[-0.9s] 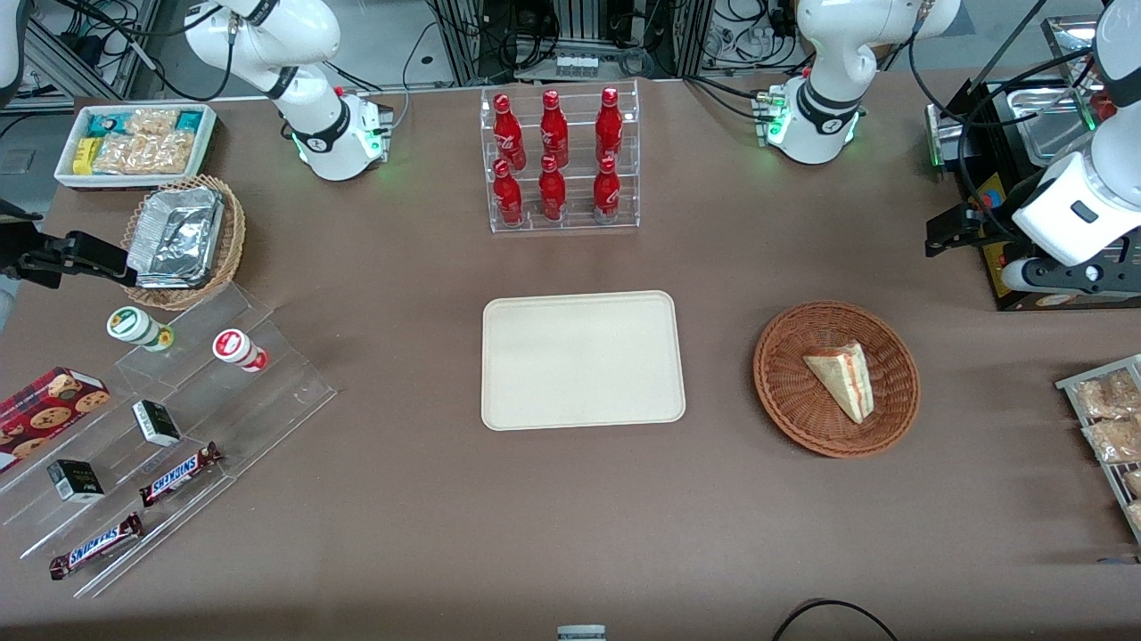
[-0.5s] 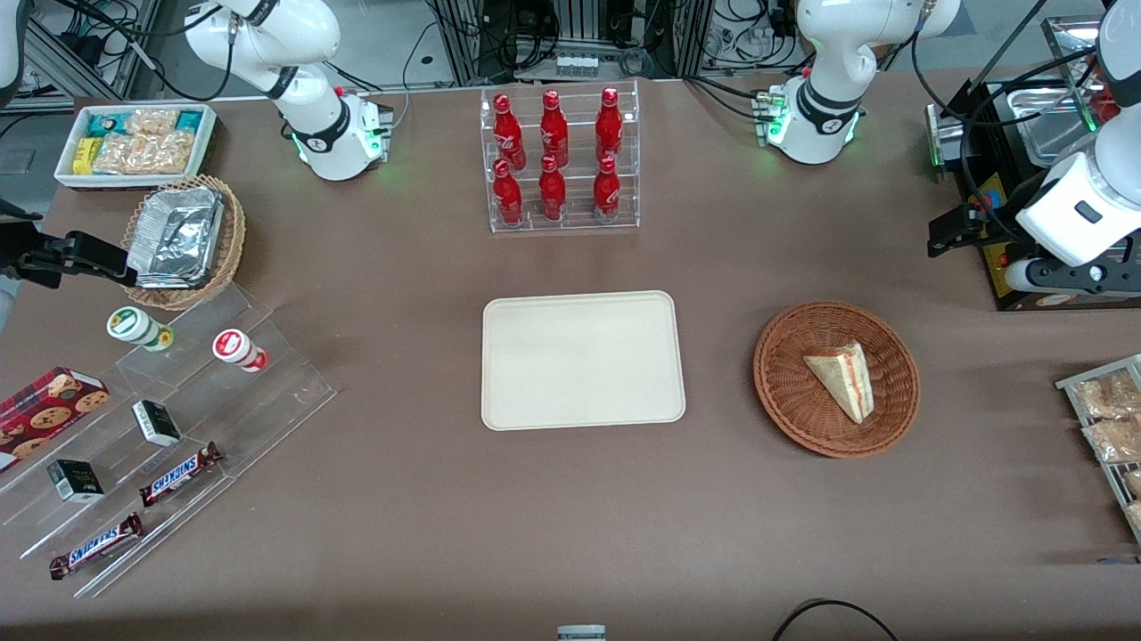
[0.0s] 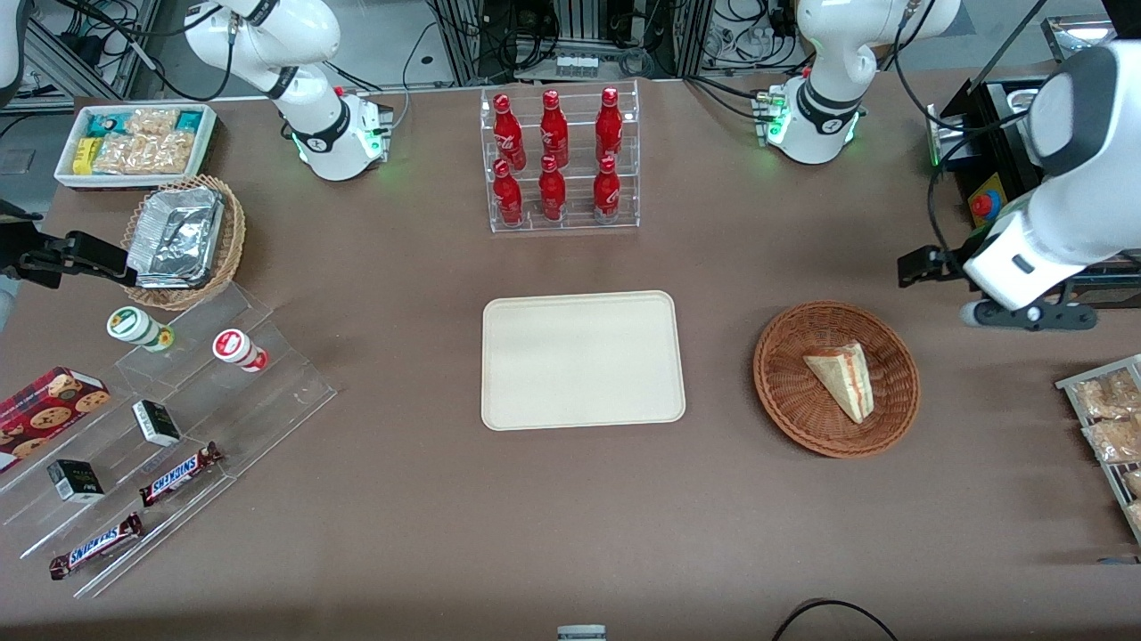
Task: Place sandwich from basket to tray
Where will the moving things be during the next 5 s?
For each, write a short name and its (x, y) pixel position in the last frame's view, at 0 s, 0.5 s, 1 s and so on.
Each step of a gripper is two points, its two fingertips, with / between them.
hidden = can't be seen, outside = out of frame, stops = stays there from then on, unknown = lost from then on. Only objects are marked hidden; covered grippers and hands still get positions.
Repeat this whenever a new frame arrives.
triangular sandwich: (843, 379) (843, 379) (843, 379) (843, 379) (843, 379) (843, 379) (846, 376) (841, 368) (741, 363) (644, 362) (603, 362)
gripper: (902, 283)/(966, 285) (862, 316)/(918, 318) (848, 338)/(899, 330) (845, 362)/(883, 334) (840, 373)/(873, 343) (826, 376)/(858, 348) (833, 367)/(848, 358) (840, 352)/(847, 348) (732, 343)/(741, 340) (629, 340)/(637, 339) (576, 332)/(584, 330)

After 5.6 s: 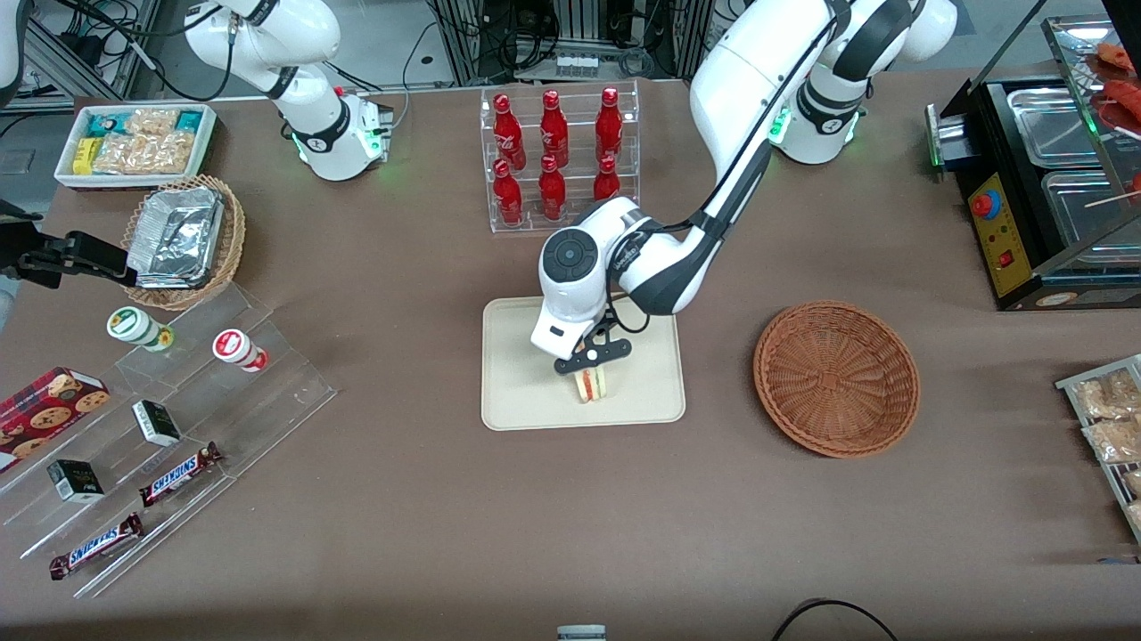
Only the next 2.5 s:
gripper: (578, 344)/(586, 341) (569, 351)/(590, 344) (557, 350)/(606, 333) (629, 338)/(685, 320) (773, 318)/(837, 315) (865, 279)/(932, 284)

